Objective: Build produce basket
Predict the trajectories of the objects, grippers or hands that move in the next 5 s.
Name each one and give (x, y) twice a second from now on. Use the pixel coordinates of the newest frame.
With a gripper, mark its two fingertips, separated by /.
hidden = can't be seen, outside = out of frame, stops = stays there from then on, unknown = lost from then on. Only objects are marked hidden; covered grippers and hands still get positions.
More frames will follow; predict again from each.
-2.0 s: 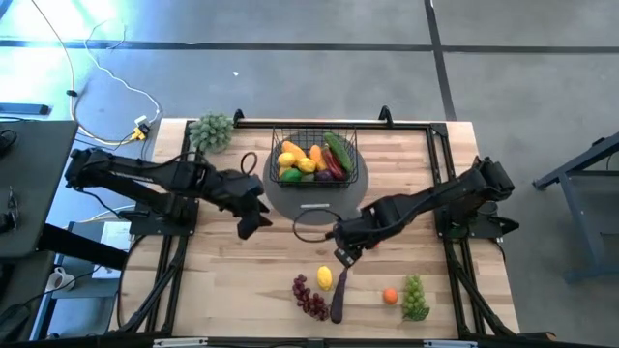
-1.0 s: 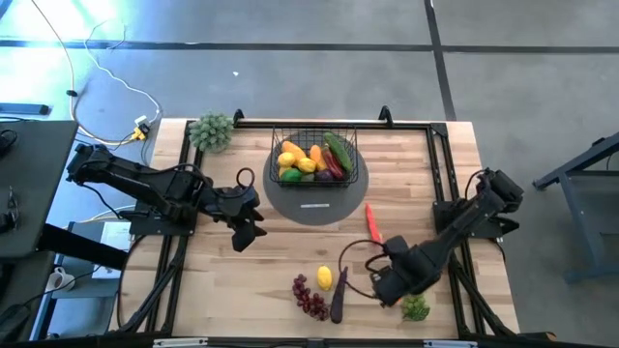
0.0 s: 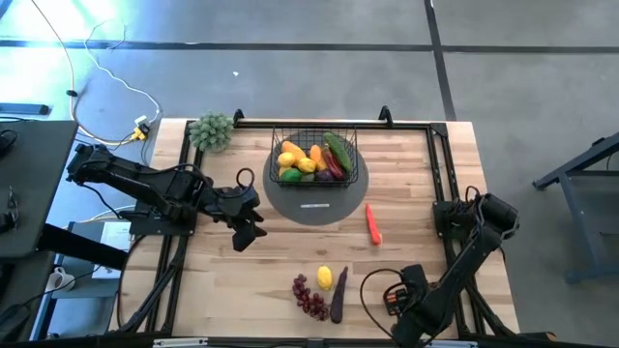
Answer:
green grape bunch: hidden hidden hidden hidden hidden (386, 258) (368, 218) (350, 177) (336, 146) (336, 151) (337, 154)
robot's left gripper: (263, 222)/(266, 234) (262, 225)/(265, 237) (260, 230)/(262, 242) (259, 233)/(261, 246) (259, 232)/(261, 245) (256, 223)/(259, 236) (259, 201)/(263, 215) (260, 178)/(267, 190) (259, 161)/(265, 174) stops
robot's right gripper: (409, 294)/(424, 291) (409, 294)/(424, 292) (410, 296)/(419, 294) (419, 292)/(419, 292) (404, 280)/(404, 280) (384, 250)/(384, 250) (361, 210)/(361, 210) (338, 172)/(338, 172) (339, 143)/(339, 143) (336, 144)/(336, 144) (334, 152)/(334, 152)

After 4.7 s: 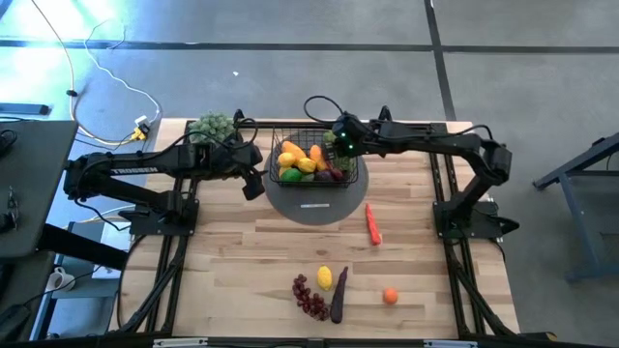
robot's left gripper: (261, 157)/(267, 171) (261, 156)/(266, 170) (261, 156)/(266, 170) (270, 169)/(272, 185) (284, 192)/(280, 210) (294, 220)/(287, 238) (303, 256)/(294, 272) (305, 279)/(293, 293) (303, 287)/(291, 300) stops
robot's right gripper: (335, 148)/(335, 148) (334, 150)/(336, 150) (331, 147)/(342, 146) (329, 148)/(340, 147) (323, 155)/(334, 153) (325, 166)/(335, 161) (330, 176)/(340, 170) (332, 174)/(343, 169) (333, 171)/(345, 167) (334, 174)/(346, 170) (334, 177)/(346, 173)

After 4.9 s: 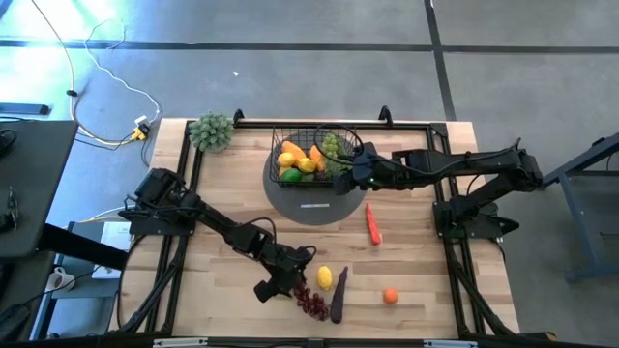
purple grape bunch: (309, 299) (310, 301) (311, 303) (303, 295) (300, 270) (304, 227) (310, 176) (313, 157) (313, 161) (313, 161) (311, 157)
robot's left gripper: (304, 285)/(291, 297) (307, 285)/(295, 297) (297, 293)/(295, 294) (288, 288)/(288, 288) (288, 266)/(288, 266) (296, 228)/(296, 228) (305, 167)/(305, 168) (303, 146)/(303, 146) (304, 155)/(304, 156) (306, 156)/(306, 156) (306, 144)/(306, 151)
robot's right gripper: (334, 177)/(346, 173) (335, 177)/(347, 173) (336, 177)/(348, 173) (337, 178)/(348, 173) (337, 178)/(349, 173) (338, 173)/(350, 168) (338, 154)/(350, 151) (342, 141)/(355, 140) (345, 135)/(358, 135) stops

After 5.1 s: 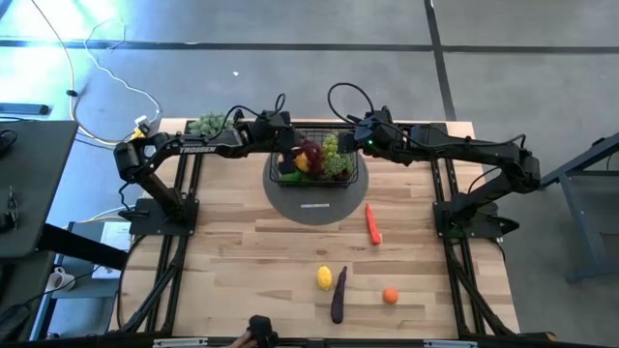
red chili pepper: (372, 224) (372, 224) (372, 224) (372, 224) (372, 224) hidden (371, 225) (363, 224) (340, 204) (342, 182) (343, 161)
robot's left gripper: (305, 140)/(306, 149) (298, 138)/(300, 150) (287, 132)/(291, 144) (285, 152)/(287, 165) (287, 173)/(288, 186) (283, 192)/(283, 206) (282, 194)/(282, 208) (282, 189)/(283, 203) (279, 165)/(282, 178) (276, 143)/(280, 155) (273, 135)/(277, 147)
robot's right gripper: (345, 136)/(357, 136) (338, 152)/(350, 152) (346, 185)/(358, 183) (358, 212)/(372, 208) (368, 228)/(381, 223) (369, 241)/(382, 235) (371, 242)/(378, 239) (366, 242)/(369, 241) (340, 231)/(342, 230) (337, 180)/(339, 180) (341, 164)/(344, 164)

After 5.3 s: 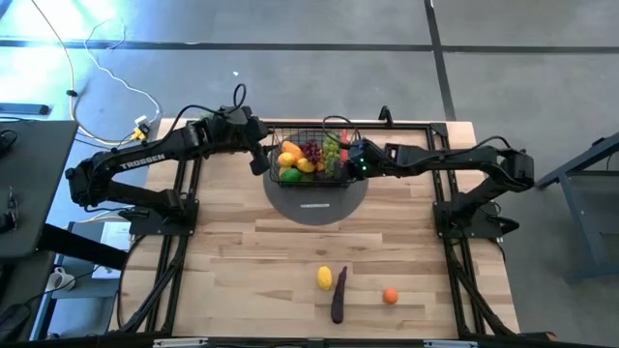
robot's left gripper: (274, 134)/(278, 146) (277, 137)/(280, 149) (277, 137)/(280, 149) (282, 150)/(284, 162) (288, 188)/(287, 200) (279, 219)/(275, 237) (286, 242)/(276, 261) (279, 235)/(271, 253) (269, 229)/(263, 247) stops
robot's right gripper: (339, 171)/(342, 171) (336, 172)/(343, 172) (337, 172)/(346, 173) (340, 172)/(350, 172) (337, 199)/(347, 197) (344, 226)/(353, 223) (354, 239)/(364, 237) (351, 255)/(362, 255) (367, 281)/(380, 282) (385, 288)/(398, 288) (386, 291)/(397, 288)

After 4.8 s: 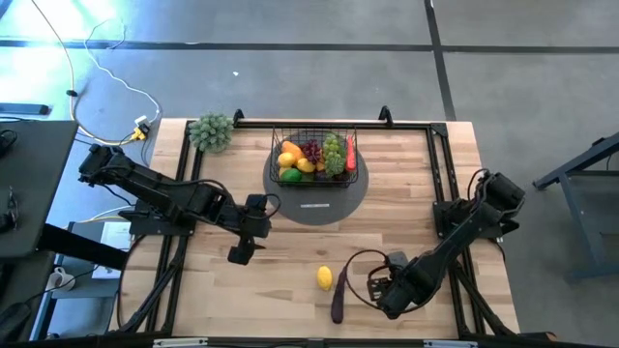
small orange: hidden hidden hidden hidden hidden hidden hidden (313, 193) (306, 168) (304, 155) (306, 156)
robot's left gripper: (270, 229)/(265, 247) (270, 229)/(266, 248) (270, 227)/(267, 246) (271, 226)/(268, 244) (269, 224)/(267, 243) (260, 214)/(258, 232) (257, 191)/(257, 209) (257, 170)/(261, 188) (259, 163)/(264, 180) (256, 154)/(263, 170) (255, 155)/(264, 170)
robot's right gripper: (386, 290)/(398, 288) (383, 297)/(395, 293) (387, 300)/(398, 295) (395, 303)/(401, 300) (391, 302)/(395, 300) (372, 291)/(376, 289) (349, 255)/(353, 253) (318, 208)/(321, 206) (302, 161)/(306, 159) (300, 164)/(302, 161) (306, 170)/(308, 168)

